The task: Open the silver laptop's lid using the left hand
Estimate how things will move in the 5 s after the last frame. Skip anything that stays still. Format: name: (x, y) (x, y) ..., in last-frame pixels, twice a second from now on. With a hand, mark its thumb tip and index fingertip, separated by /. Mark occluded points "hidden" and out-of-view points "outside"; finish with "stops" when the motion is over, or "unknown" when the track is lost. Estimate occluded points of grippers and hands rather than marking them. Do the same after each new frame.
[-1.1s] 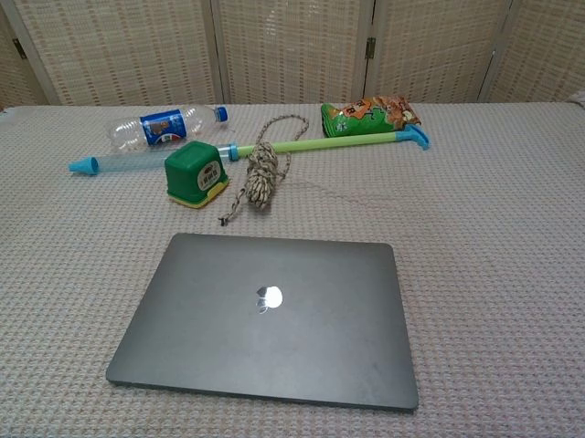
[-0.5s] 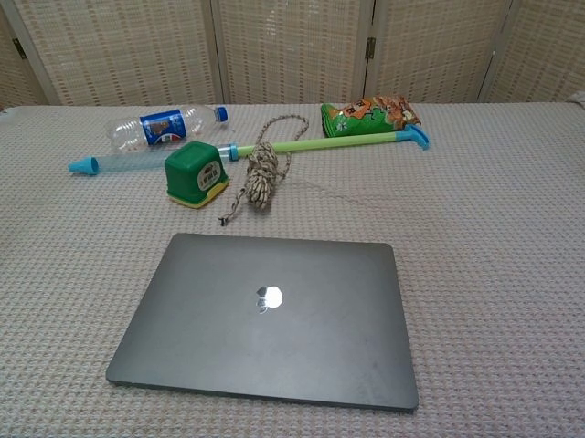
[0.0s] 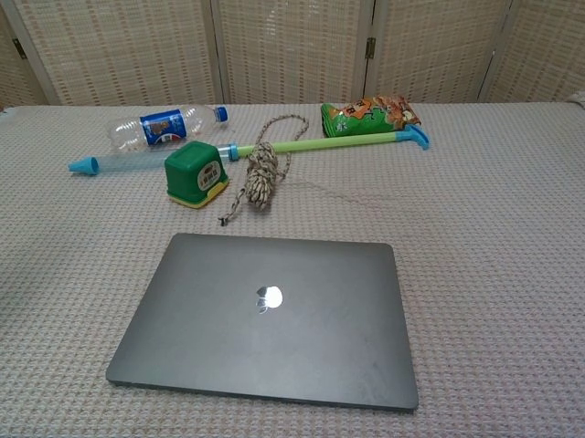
silver laptop: (267, 318) (267, 318) (267, 318) (267, 318) (267, 318) (267, 318) (268, 315) (274, 298) (277, 280) (278, 269) (278, 266)
left robot hand: outside (61, 283)/(150, 157) (162, 355)/(270, 243) (228, 392)/(339, 285) (251, 408)/(351, 304) (254, 404)/(347, 295) (256, 403)/(343, 296) (265, 369)/(336, 293) (270, 308)/(330, 252) (271, 238)/(324, 185) (268, 211)/(317, 157)
right robot hand: outside outside outside outside outside outside outside outside outside (578, 330)/(499, 256) (526, 387)/(424, 320)

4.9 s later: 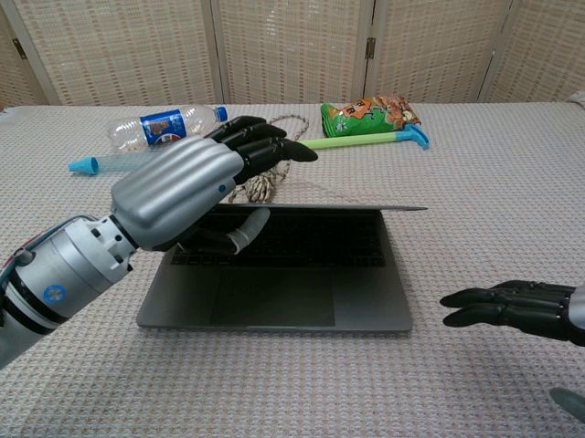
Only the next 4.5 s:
silver laptop: (278, 266) (279, 266) (278, 262) (275, 244) (267, 224) (258, 204) (252, 195) (248, 193) stops
left robot hand: (268, 211)/(317, 157) (267, 212)/(315, 160) (266, 208)/(313, 155) (254, 177)/(297, 117) (233, 140)/(272, 79) (209, 106)/(240, 43) (187, 89)/(209, 32) (151, 86)/(167, 33) (111, 78)/(131, 13) outside
right robot hand: (551, 392)/(444, 321) (425, 366)/(343, 315) (400, 371)/(323, 325) (394, 365)/(320, 320) (386, 358)/(315, 314) (377, 350)/(308, 306) (373, 345)/(306, 301) (372, 343)/(305, 298) (391, 322)/(321, 272) (583, 205)/(534, 145)

